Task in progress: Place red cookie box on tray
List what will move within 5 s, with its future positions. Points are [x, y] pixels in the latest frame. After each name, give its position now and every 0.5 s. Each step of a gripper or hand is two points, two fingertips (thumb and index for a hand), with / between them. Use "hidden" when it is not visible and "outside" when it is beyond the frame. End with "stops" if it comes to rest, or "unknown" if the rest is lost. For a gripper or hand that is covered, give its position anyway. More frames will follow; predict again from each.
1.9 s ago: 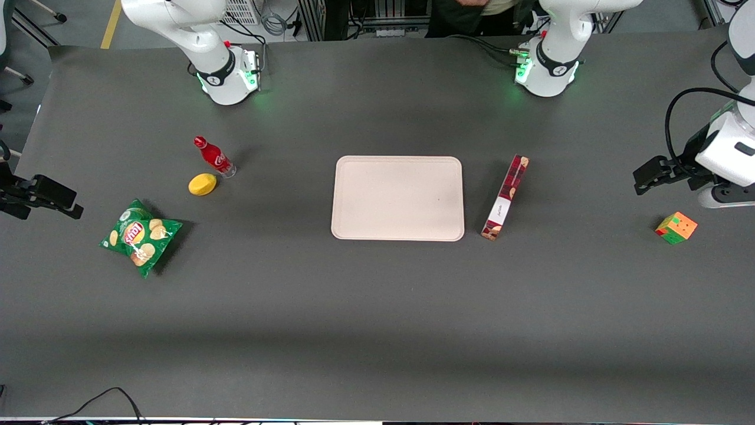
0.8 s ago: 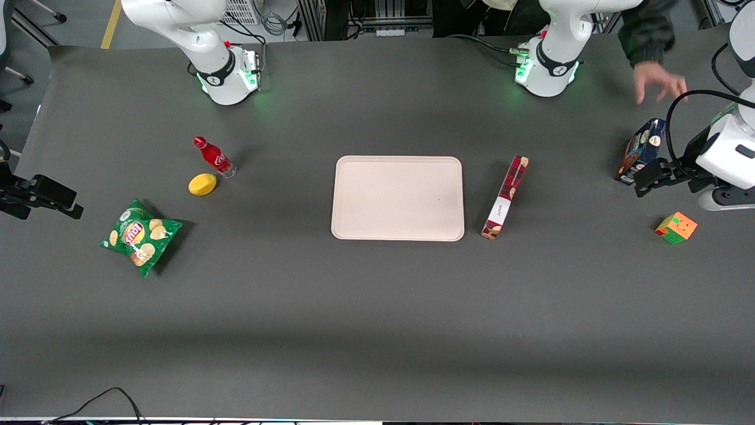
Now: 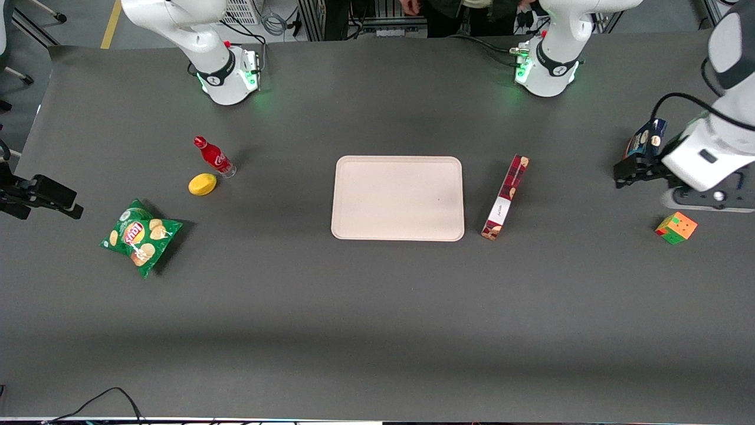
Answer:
red cookie box: [505, 197] [505, 197] [505, 197] [505, 197] [505, 197] [505, 197] [505, 197] [505, 197] [505, 197] [522, 200] [540, 194]
hand on the left: [418, 11]/[412, 15] [404, 11]/[398, 15] [401, 9]/[396, 14] [405, 8]/[400, 12] [406, 8]/[401, 12] outside outside outside outside outside outside
gripper: [617, 184]/[666, 186] [551, 172]/[594, 181] [525, 174]/[563, 185] [514, 174]/[549, 185] [490, 173]/[520, 186] [488, 174]/[517, 187] [486, 178]/[514, 191] [494, 186]/[522, 198] [497, 193]/[513, 200] [507, 202]/[515, 205] [540, 191]/[550, 194]

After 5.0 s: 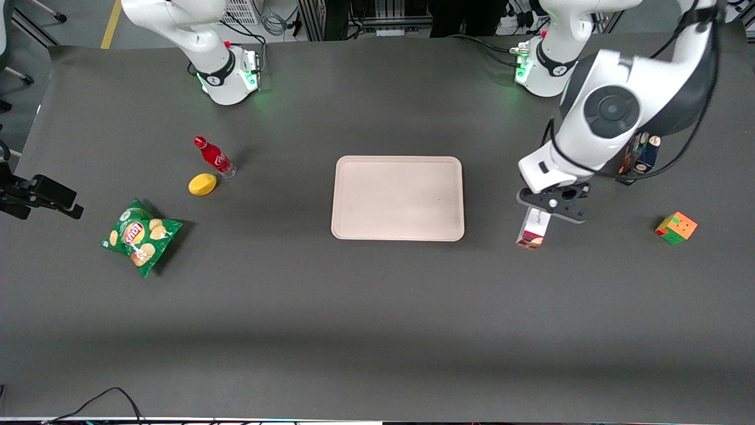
red cookie box: [543, 196] [518, 175] [480, 158] [448, 163] [439, 163] [438, 172] [438, 179] [439, 186] [440, 193] stops
gripper: [538, 193]/[548, 196] [537, 176]/[548, 180] [466, 154]/[477, 154] [436, 159]/[445, 159] [430, 161]/[438, 161] [432, 172]/[440, 172] [435, 178]/[443, 178] [436, 190]/[444, 190] [431, 192]/[446, 192] [423, 193]/[453, 192] [438, 206]/[471, 206]

